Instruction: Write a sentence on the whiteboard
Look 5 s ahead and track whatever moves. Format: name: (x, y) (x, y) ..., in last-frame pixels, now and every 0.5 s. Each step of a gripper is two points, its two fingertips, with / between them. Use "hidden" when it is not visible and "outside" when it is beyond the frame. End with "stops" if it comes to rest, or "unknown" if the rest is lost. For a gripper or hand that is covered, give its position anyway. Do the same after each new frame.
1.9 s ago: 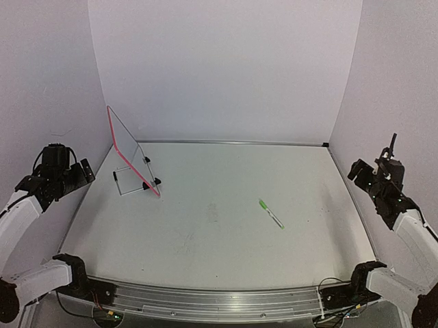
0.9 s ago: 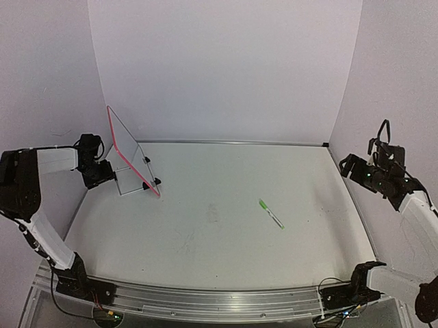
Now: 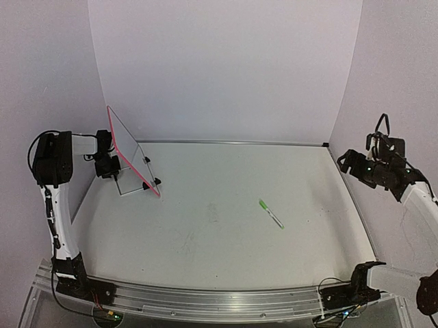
pink-framed whiteboard: (131, 152) (131, 152) (136, 154) (158, 168) (177, 182) (176, 182) (176, 182) (176, 182) (179, 181) (189, 175) (208, 167)
left gripper: (117, 174)/(114, 170) (118, 174)/(115, 171) (124, 174)/(122, 171) (144, 179)/(142, 176) (165, 187)/(163, 184) (159, 172)/(155, 163) (144, 145)/(138, 137) (128, 134)/(124, 126) (126, 136)/(121, 128) (124, 140)/(120, 131) (125, 146)/(121, 137)
right gripper: (341, 170)/(337, 161) (341, 171)/(337, 162) (326, 170)/(326, 167) (313, 174)/(315, 171) (266, 200)/(266, 196) (216, 236)/(216, 232) (193, 241)/(194, 236) (186, 241)/(188, 233) (185, 235)/(187, 230) (186, 229)/(189, 225) (190, 217)/(193, 214)

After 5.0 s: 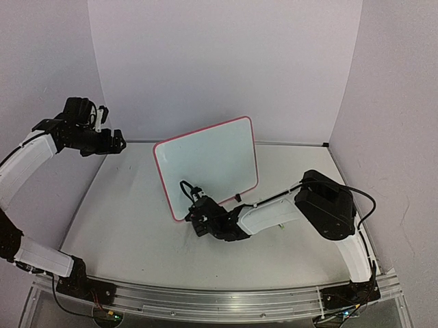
pink-framed whiteboard: (208, 167) (222, 164) stops
white marker: (272, 215) (272, 215) (272, 215) (272, 215) (272, 215) (272, 215) (265, 210) (245, 194) (225, 185) (215, 189) (214, 190)
green marker cap: (263, 204) hidden hidden (263, 204) (263, 204) (263, 204) (257, 198) (235, 178) (213, 167) (203, 172) (201, 173)
left gripper: (125, 146)/(121, 137) (125, 152)/(122, 142) (125, 158)/(122, 147) (125, 160)/(122, 149) (125, 160)/(123, 150) (125, 160)/(123, 150) (140, 158)/(137, 150) (177, 162)/(175, 156) (205, 169)/(203, 164) (206, 171)/(204, 167) (206, 172)/(205, 169)
right gripper: (190, 217)/(193, 214) (204, 212)/(208, 209) (212, 211)/(218, 204) (255, 205)/(260, 193) (271, 211)/(275, 199) (271, 222)/(278, 213) (265, 217)/(269, 214) (248, 204)/(251, 201) (229, 197)/(231, 193) (219, 200)/(221, 197) (217, 201)/(219, 198)

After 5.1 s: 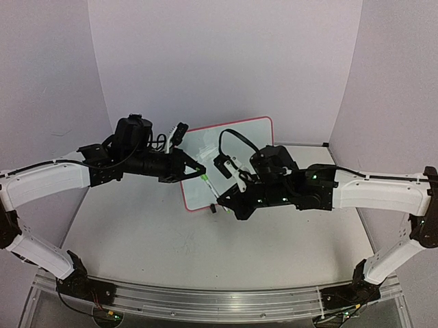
white marker: (214, 190) (213, 179) (217, 155) (218, 147) (218, 149) (218, 149) (219, 149) (218, 152) (219, 159) (227, 157) (261, 160)
green marker cap: (201, 174) (198, 164) (196, 141) (194, 134) (198, 137) (198, 137) (198, 138) (197, 141) (190, 144) (159, 114) (163, 184)
left gripper: (205, 172)/(205, 169) (202, 162)/(201, 160) (197, 138)/(196, 135) (196, 131)/(195, 128) (199, 134)/(198, 131) (199, 134)/(198, 131) (200, 134)/(198, 132) (198, 138)/(197, 135) (191, 141)/(189, 139) (160, 111)/(158, 109) (166, 183)/(165, 180)
right gripper: (217, 202)/(219, 198) (211, 190)/(213, 186) (220, 153)/(222, 148) (214, 148)/(216, 144) (208, 149)/(210, 145) (209, 149)/(210, 145) (211, 148)/(213, 145) (211, 150)/(213, 148) (213, 159)/(215, 156) (222, 157)/(224, 155) (254, 161)/(256, 158)

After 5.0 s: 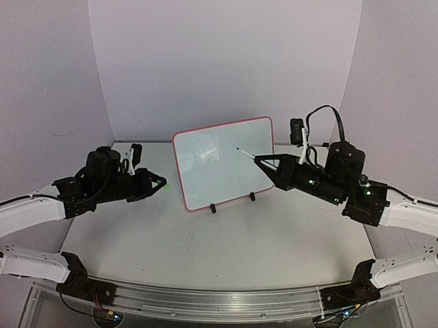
white marker: (261, 160) (275, 173) (274, 183) (274, 184) (270, 178) (259, 161) (246, 156) (248, 158) (258, 166) (262, 169) (256, 177)
green marker cap: (163, 184) (168, 229) (172, 234) (176, 236) stops
left gripper: (166, 183)/(165, 180) (170, 226)/(168, 223) (174, 232)/(172, 229) (177, 230)/(170, 213) (171, 185)/(168, 180) (181, 170)/(179, 165) (180, 159)/(179, 155) (181, 157)/(179, 154) (181, 159)/(180, 156) (184, 166)/(183, 163) (182, 171)/(180, 168)
right gripper: (254, 161)/(256, 158) (268, 172)/(269, 169) (267, 183)/(268, 180) (268, 184)/(269, 181) (264, 179)/(265, 176) (254, 162)/(255, 159) (242, 158)/(244, 155) (245, 159)/(246, 156) (256, 168)/(258, 165) (260, 170)/(261, 168) (253, 179)/(254, 176)

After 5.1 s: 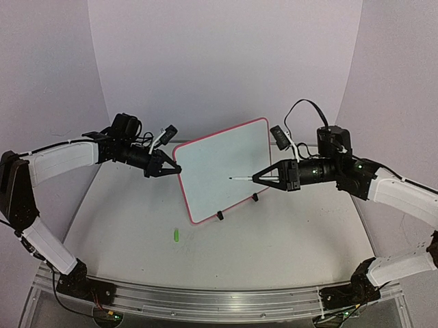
pink-framed whiteboard: (224, 169) (223, 169) (222, 167) (222, 168) (225, 169) (228, 170) (235, 183) (238, 189) stops
white marker: (255, 178) (249, 185) (248, 186) (247, 187) (247, 187) (247, 187) (244, 190) (242, 193) (242, 193) (235, 184) (224, 180)
left gripper: (181, 172)/(180, 168) (182, 183)/(180, 180) (182, 172)/(180, 168) (187, 160)/(185, 157) (187, 159)/(185, 156) (189, 158)/(188, 155) (193, 165)/(191, 161) (195, 180)/(193, 177) (194, 184)/(192, 181) (190, 182)/(188, 179) (188, 181)/(186, 177)
right gripper: (252, 180)/(253, 177) (245, 187)/(247, 184) (244, 187)/(246, 185) (244, 189)/(245, 186) (244, 188)/(245, 185) (243, 188)/(244, 186) (240, 192)/(242, 189) (239, 194)/(240, 192) (238, 195)/(240, 192) (231, 186)/(232, 183) (221, 181)/(222, 178)

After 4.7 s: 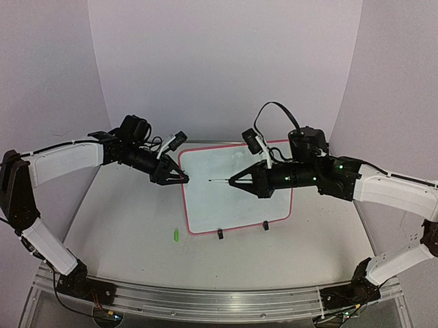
white marker: (232, 181) (219, 179) (210, 177) (208, 177) (207, 177) (207, 171) (209, 164) (212, 171) (214, 173) (216, 165) (217, 166)
right gripper: (229, 182)/(230, 180) (216, 180)/(217, 177) (205, 178)/(206, 176) (203, 179)/(204, 176) (202, 178)/(204, 176) (202, 172)/(204, 169) (205, 165)/(206, 163) (207, 172)/(209, 170) (210, 174)/(211, 171) (211, 166)/(212, 164) (212, 167)/(213, 164)

